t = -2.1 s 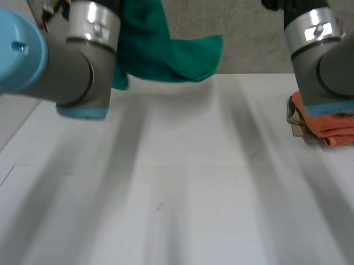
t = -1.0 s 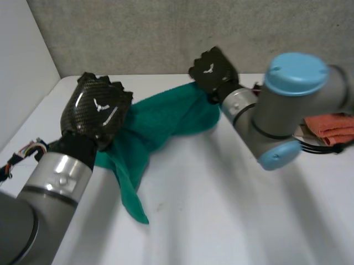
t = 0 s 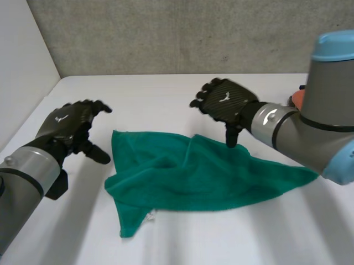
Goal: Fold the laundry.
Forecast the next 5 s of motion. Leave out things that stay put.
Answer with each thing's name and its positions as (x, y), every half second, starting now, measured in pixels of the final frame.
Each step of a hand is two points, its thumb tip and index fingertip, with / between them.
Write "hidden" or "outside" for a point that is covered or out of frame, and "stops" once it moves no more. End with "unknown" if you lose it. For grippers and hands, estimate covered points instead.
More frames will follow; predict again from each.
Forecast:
green towel: (191, 176) (189, 171) (190, 162) (201, 148) (197, 113) (185, 38) (182, 55) (181, 95) (180, 136) (183, 144) (186, 143)
left robot hand: (107, 160)/(110, 111) (104, 188)/(107, 146) (109, 195)/(115, 160) (117, 163)/(120, 149) (97, 97)/(102, 85) (97, 32)/(100, 20) (94, 62)/(96, 49) (90, 115)/(92, 102) (87, 168)/(88, 155) (83, 167)/(85, 155) (78, 153)/(82, 142)
right robot hand: (231, 145)/(191, 105) (214, 138)/(184, 117) (217, 107)/(203, 96) (263, 92)/(251, 77) (308, 93)/(294, 80) (302, 30)/(296, 18) (296, 55)/(288, 35) (290, 101)/(278, 71) (284, 148)/(268, 107) (290, 177)/(272, 138) (299, 190)/(281, 156)

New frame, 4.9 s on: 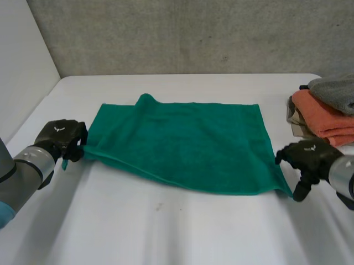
green towel: (186, 145) (184, 133) (183, 128) (183, 133) (184, 68) (182, 125) (180, 156) (180, 146) (180, 146) (198, 147) (219, 149)
left robot hand: (79, 155)/(83, 144) (72, 143)/(76, 132) (72, 128)/(77, 117) (84, 107)/(91, 95) (68, 49)/(72, 42) (81, 149)/(89, 136) (76, 167)/(83, 155) (94, 120)/(102, 101) (94, 126)/(105, 87) (90, 134)/(98, 88) (97, 136)/(107, 87)
right robot hand: (298, 198)/(278, 161) (306, 155)/(296, 133) (308, 122)/(302, 109) (298, 104)/(289, 90) (310, 44)/(305, 38) (291, 133)/(283, 120) (295, 152)/(284, 139) (277, 116)/(267, 91) (280, 123)/(268, 90) (300, 139)/(291, 124) (322, 130)/(313, 115)

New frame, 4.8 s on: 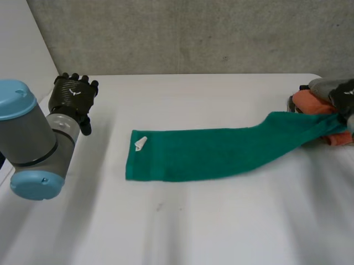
green towel: (227, 148) (207, 152) (187, 155) (173, 158) (168, 162) (165, 164) (163, 165) (161, 162) (159, 154) (184, 108) (343, 52)
left robot hand: (87, 132)/(95, 83) (113, 140)/(125, 92) (140, 148)/(155, 101) (118, 143)/(126, 92) (135, 148)/(139, 96) (142, 176)/(145, 130) (162, 154)/(187, 101) (175, 140)/(213, 83) (173, 137)/(212, 82) (168, 108)/(208, 45) (172, 91)/(206, 19)
right robot hand: (343, 121)/(335, 108) (291, 143)/(281, 125) (238, 164)/(228, 142) (179, 175)/(166, 161) (170, 170)/(154, 137) (194, 169)/(178, 126) (183, 188)/(162, 147) (173, 186)/(153, 153) (169, 170)/(153, 146) (192, 103)/(180, 80) outside

